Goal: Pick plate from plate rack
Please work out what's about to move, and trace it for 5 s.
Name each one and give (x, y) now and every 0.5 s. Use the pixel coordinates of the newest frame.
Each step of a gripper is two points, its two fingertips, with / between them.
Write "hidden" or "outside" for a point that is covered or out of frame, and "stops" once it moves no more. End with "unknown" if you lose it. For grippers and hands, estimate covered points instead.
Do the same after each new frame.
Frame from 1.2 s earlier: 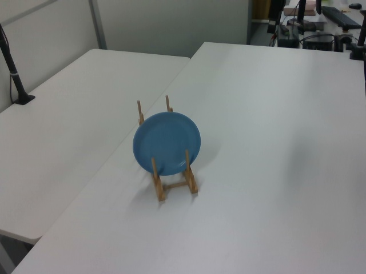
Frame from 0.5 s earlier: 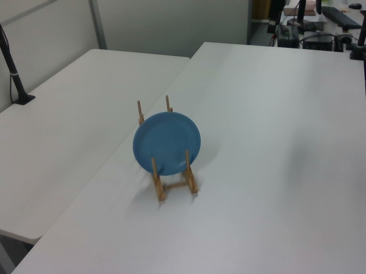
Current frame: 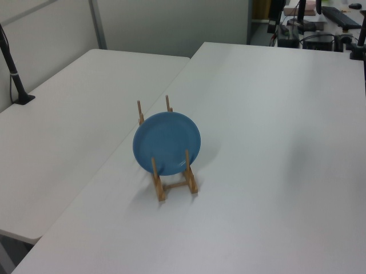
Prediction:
blue plate: (166, 143) (166, 143) (166, 143) (166, 143) (166, 143) (166, 143) (160, 138) (162, 119) (192, 93) (246, 73) (267, 84)
wooden plate rack: (165, 151) (165, 151) (165, 151) (165, 151) (165, 151) (165, 151) (161, 150) (158, 149) stops
gripper: (275, 25)/(271, 33) (264, 38)/(266, 48) (233, 46)/(231, 58) (213, 80)/(204, 93) (195, 107)/(183, 122) (185, 119)/(175, 130) (177, 118)/(176, 119) (176, 107)/(175, 109) (209, 74)/(208, 75) (258, 47)/(258, 48) (277, 60)/(278, 61)

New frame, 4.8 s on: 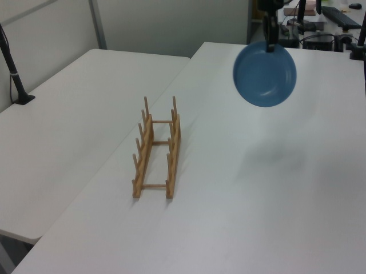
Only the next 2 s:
blue plate: (265, 74) (269, 100) (271, 118) (275, 124) (266, 122)
gripper: (269, 53)/(270, 54) (276, 80)/(277, 80) (273, 99)/(273, 100) (273, 92)/(274, 98) (275, 57)/(271, 65)

